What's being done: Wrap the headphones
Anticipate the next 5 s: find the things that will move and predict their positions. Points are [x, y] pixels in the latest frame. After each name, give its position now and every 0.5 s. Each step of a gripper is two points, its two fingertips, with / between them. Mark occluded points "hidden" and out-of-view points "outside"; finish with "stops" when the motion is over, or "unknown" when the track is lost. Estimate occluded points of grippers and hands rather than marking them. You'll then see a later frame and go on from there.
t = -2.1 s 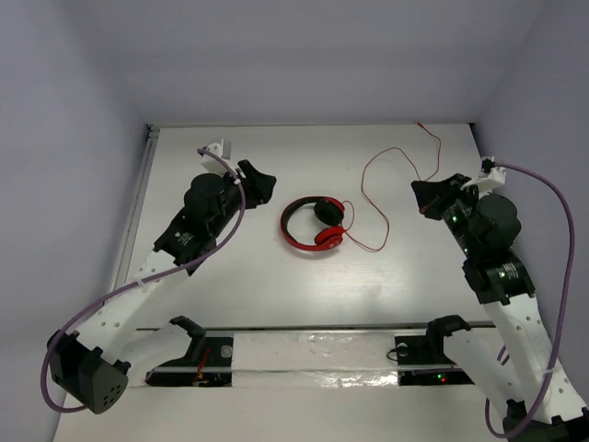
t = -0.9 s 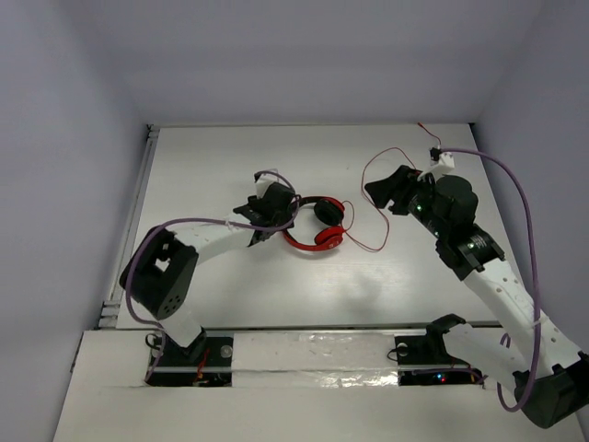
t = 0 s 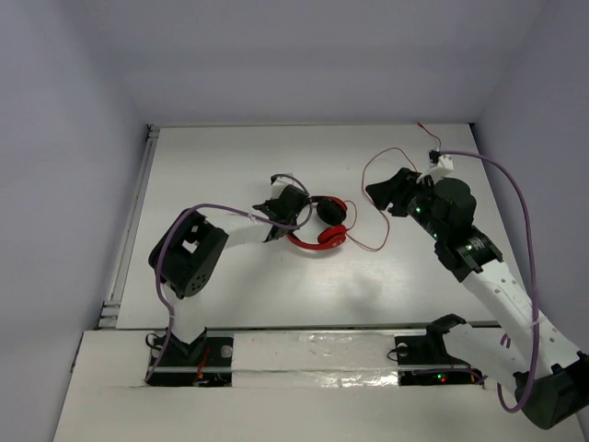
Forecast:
red wired headphones: [317, 223] [319, 187] [298, 145] [298, 112] [290, 100] [279, 75] [271, 68] [271, 71] [271, 79] [270, 83] [277, 97]
robot's left gripper: [284, 223]/[288, 223] [282, 163]/[286, 163] [259, 131]/[263, 131] [261, 92]/[265, 93] [255, 89]/[259, 89] [244, 70]/[247, 70] [238, 58]/[241, 57] [238, 58]/[241, 57] [243, 66]/[245, 66] [244, 68]/[247, 67] [244, 123]/[246, 120]
robot's right gripper: [366, 186]/[379, 188] [367, 188]/[367, 188] [340, 193]/[356, 188] [328, 199]/[341, 192] [324, 199]/[334, 194] [339, 203]/[339, 203] [322, 204]/[339, 191] [330, 193]/[349, 184] [320, 182]/[338, 172] [317, 176]/[317, 176] [300, 214]/[300, 214]

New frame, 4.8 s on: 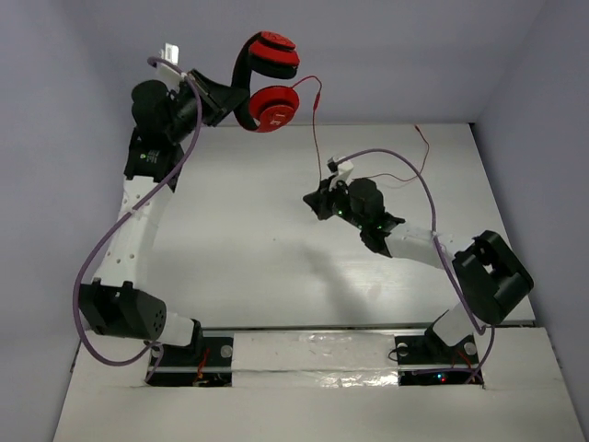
red wired headphones: [267, 82] [293, 120] [319, 165] [320, 199] [313, 204] [313, 211] [310, 188] [304, 162] [300, 129] [278, 101] [268, 115]
robot's left gripper: [243, 91]/[246, 89] [257, 135]/[260, 133] [277, 161]/[282, 161] [288, 178]/[292, 179] [285, 182]/[289, 184] [294, 187]/[297, 189] [286, 163]/[289, 165] [276, 140]/[279, 142] [269, 117]/[273, 117] [241, 96]/[246, 95] [222, 117]/[226, 115]
robot's right gripper: [303, 197]/[303, 197] [300, 237]/[300, 237] [322, 219]/[322, 219] [340, 196]/[340, 196] [362, 189]/[362, 189] [358, 179]/[358, 179] [336, 196]/[340, 194] [299, 206]/[301, 205] [281, 231]/[282, 229] [270, 259]/[269, 259] [290, 277]/[289, 276]

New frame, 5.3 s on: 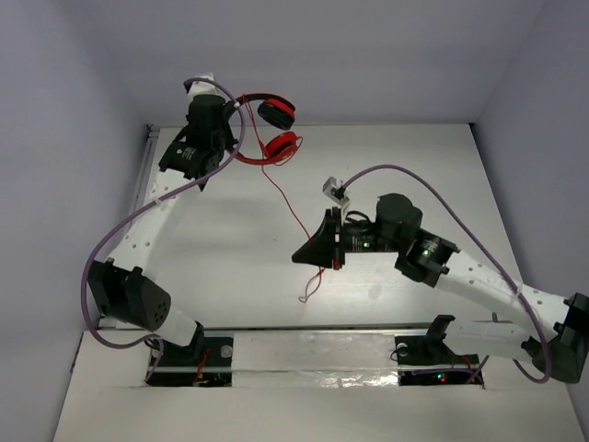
red wired headphones: [263, 129] [282, 189] [293, 209] [301, 206] [307, 198] [308, 174] [300, 134] [282, 117] [272, 127] [286, 162] [297, 200]
robot's left gripper: [220, 132]/[225, 131] [250, 190]/[255, 191] [255, 197]/[260, 199] [268, 194]/[272, 196] [276, 171]/[280, 173] [274, 145]/[278, 146] [267, 121]/[270, 121] [246, 104]/[250, 102] [231, 140]/[235, 138] [244, 169]/[248, 168] [261, 192]/[265, 192]
robot's right gripper: [291, 259]/[291, 259] [305, 202]/[305, 202] [332, 179]/[332, 179] [332, 186]/[333, 185] [311, 205]/[312, 204] [297, 202]/[298, 200] [280, 225]/[280, 223] [272, 243]/[272, 243] [271, 269]/[271, 269] [285, 261]/[285, 261] [309, 227]/[309, 227]

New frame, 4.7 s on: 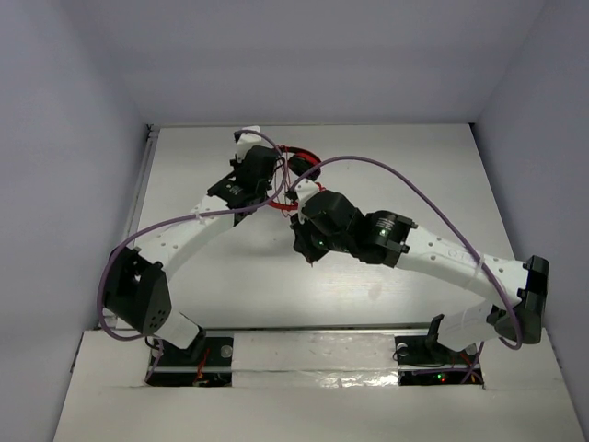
red wired headphones: [294, 179] [300, 214] [306, 238] [304, 239] [302, 226] [305, 227] [300, 192] [287, 203] [296, 206] [304, 208] [306, 208]
robot's left gripper: [250, 177]/[255, 176] [264, 202]/[268, 203] [277, 212]/[281, 215] [276, 210]/[280, 212] [278, 198]/[281, 200] [283, 201]/[286, 203] [265, 175]/[269, 176] [250, 186]/[254, 188] [260, 194]/[265, 195] [270, 188]/[275, 189] [270, 188]/[275, 190]
robot's right gripper: [294, 246]/[294, 246] [317, 214]/[317, 214] [333, 195]/[333, 195] [339, 197]/[339, 197] [338, 191]/[338, 191] [329, 201]/[338, 198] [326, 216]/[340, 214] [350, 213]/[350, 213] [325, 182]/[327, 182] [297, 185]/[299, 186] [306, 182]/[312, 185]

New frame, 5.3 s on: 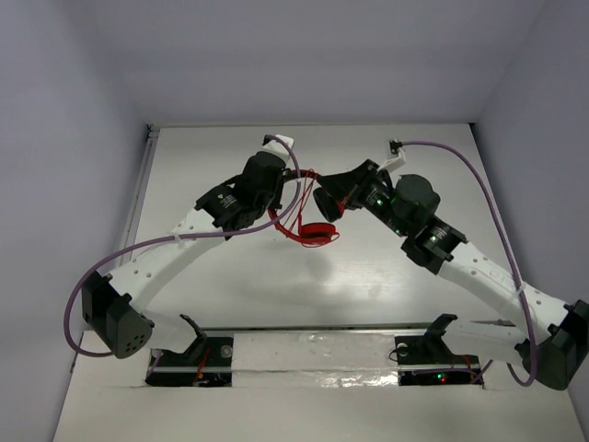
red wired headphones: [306, 207] [307, 207] [308, 208] [310, 210] [310, 207] [308, 206] [311, 208] [322, 205] [332, 194] [327, 196] [325, 197]
robot's left gripper: [271, 187]/[275, 189] [273, 188]/[278, 189] [274, 188]/[279, 190] [276, 190]/[280, 191] [274, 188]/[279, 190] [270, 188]/[275, 189] [269, 188]/[274, 189] [292, 187]/[296, 188] [298, 181]/[302, 182] [294, 183]/[305, 184] [266, 179]/[299, 180]
robot's right gripper: [317, 179]/[317, 179] [285, 193]/[286, 194] [280, 192]/[280, 192] [298, 177]/[298, 177] [316, 182]/[316, 182] [322, 177]/[327, 181] [342, 178]/[346, 180] [385, 188]/[385, 188] [384, 200]/[388, 202] [378, 202]/[386, 205] [378, 202]/[386, 204]

